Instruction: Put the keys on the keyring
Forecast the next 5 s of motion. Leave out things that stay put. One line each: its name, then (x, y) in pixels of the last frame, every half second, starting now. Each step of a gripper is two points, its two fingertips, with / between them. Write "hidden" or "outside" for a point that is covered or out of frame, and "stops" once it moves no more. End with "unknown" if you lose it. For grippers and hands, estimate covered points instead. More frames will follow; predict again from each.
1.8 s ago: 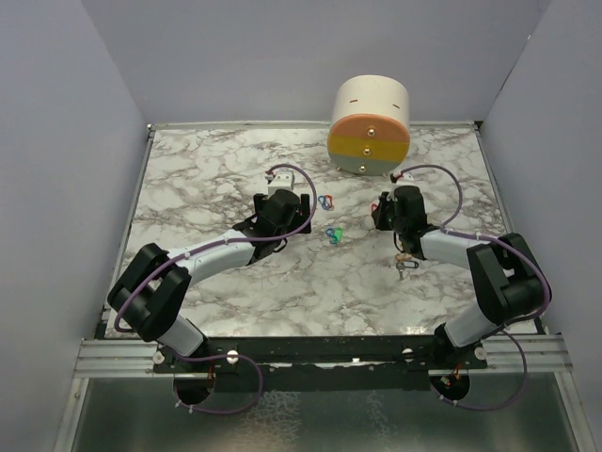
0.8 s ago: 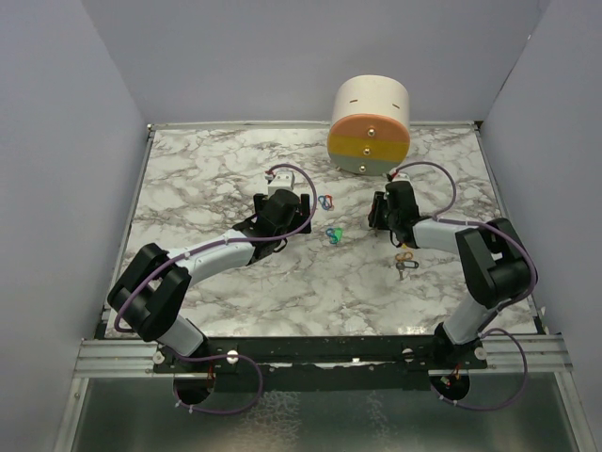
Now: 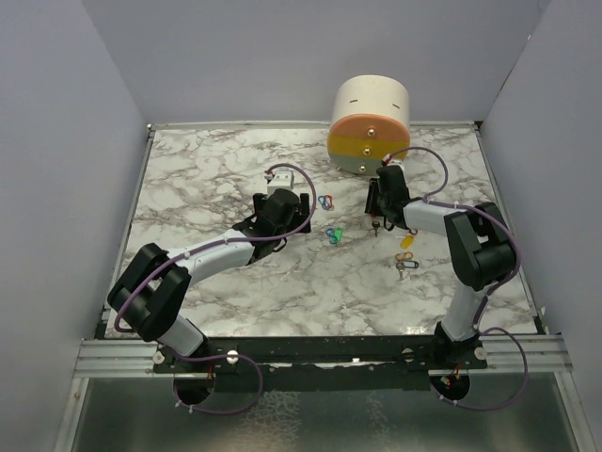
robot's left gripper: (275, 215)/(305, 216) (273, 215)/(303, 216) (273, 215)/(303, 215) (272, 216)/(302, 216) (272, 216)/(302, 217) (271, 217)/(301, 217) (270, 217)/(301, 217) (272, 215)/(301, 215) (275, 215)/(301, 216) (276, 205)/(303, 207) (286, 205)/(312, 208)
robot's right gripper: (368, 206)/(378, 207) (372, 205)/(377, 206) (375, 207)/(378, 208) (378, 209)/(380, 209) (382, 210)/(383, 210) (384, 213)/(385, 213) (387, 201)/(387, 201) (384, 198)/(385, 198) stops

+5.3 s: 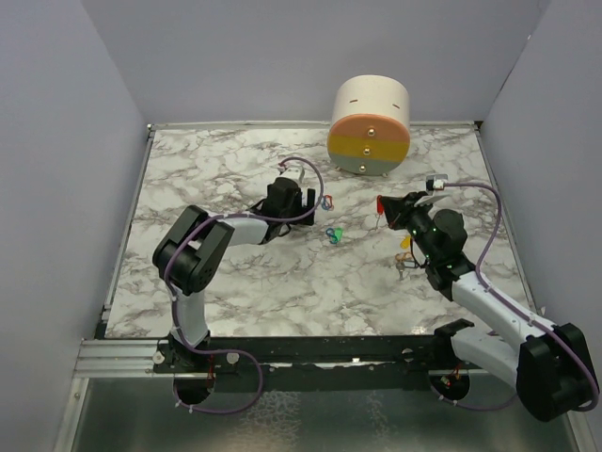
robot's left gripper: (288, 209)/(313, 213) (293, 213)/(317, 217) (291, 210)/(316, 213) (292, 208)/(317, 212) (296, 212)/(320, 216) (293, 214)/(317, 218) (289, 211)/(308, 214) (292, 208)/(305, 211) stops

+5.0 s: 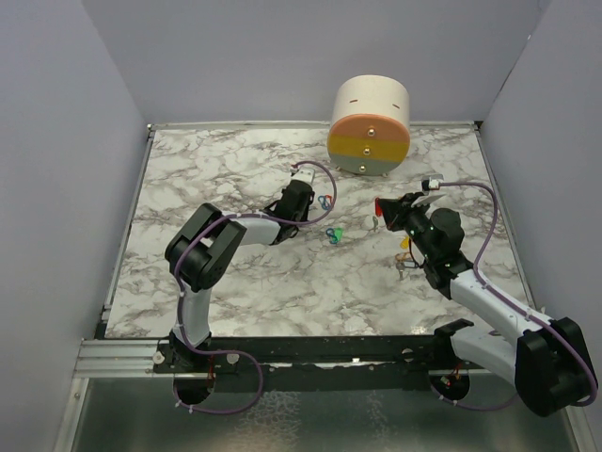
key with red tag: (377, 213) (377, 213) (377, 213) (375, 215) (373, 217) (373, 217) (372, 217) (367, 217) stops
robot's left gripper: (298, 209)/(304, 210) (296, 207)/(307, 209) (302, 207)/(303, 207) (300, 212)/(301, 212) (331, 210)/(331, 210) (343, 213)/(343, 213) (348, 219)/(348, 220) (351, 218)/(351, 218) stops
robot's right gripper: (379, 200)/(380, 200) (379, 200)/(380, 200) (379, 200)/(380, 200) (376, 203)/(376, 203) (374, 204)/(374, 204) (376, 203)/(377, 203) (374, 205)/(375, 205) (367, 204)/(368, 204) stops

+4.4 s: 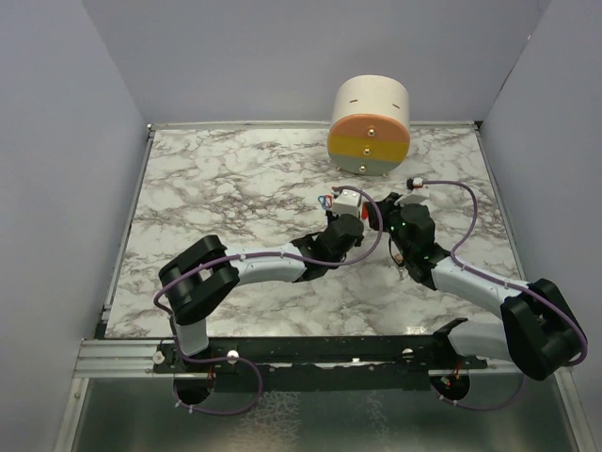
robot's left gripper: (353, 220)/(354, 220) (355, 220)/(355, 220) (354, 221)/(355, 221) (356, 220)/(357, 220) (356, 221)/(356, 221) (355, 220)/(355, 220) (355, 219)/(356, 219) (354, 217)/(354, 217) (351, 213)/(352, 213) (349, 210)/(350, 211) (344, 206)/(350, 207)

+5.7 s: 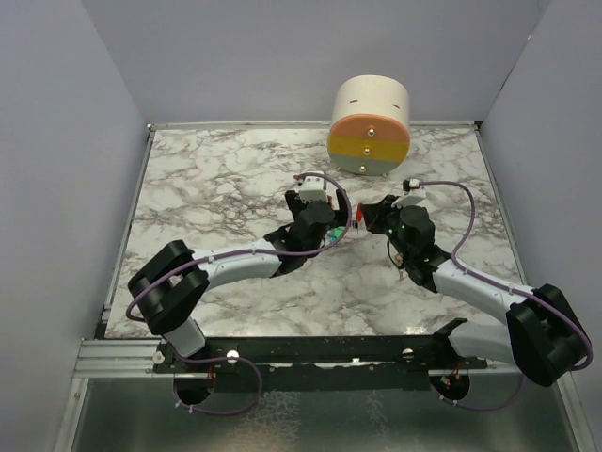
key with red tag: (358, 217) (345, 215) (324, 213) (300, 212) (296, 212) stops
black S-shaped keyring clip: (355, 224) (343, 224) (322, 224) (298, 223) (296, 225) (290, 218) (287, 215) stops
robot's left gripper: (311, 201)/(345, 201) (276, 199)/(310, 195) (241, 201)/(275, 192) (234, 204)/(268, 195) (233, 203)/(267, 195) (233, 205)/(267, 197) (225, 205)/(260, 196) (220, 209)/(255, 200) (218, 215)/(253, 205) stops
robot's right gripper: (362, 206)/(362, 206) (356, 203)/(357, 203) (323, 201)/(324, 201) (297, 199)/(298, 199) (293, 200)/(294, 200) (297, 192)/(312, 190) (386, 194)/(413, 204) (400, 215)/(429, 226) (400, 216)/(430, 230) (454, 196)/(480, 220) (477, 199)/(498, 226)

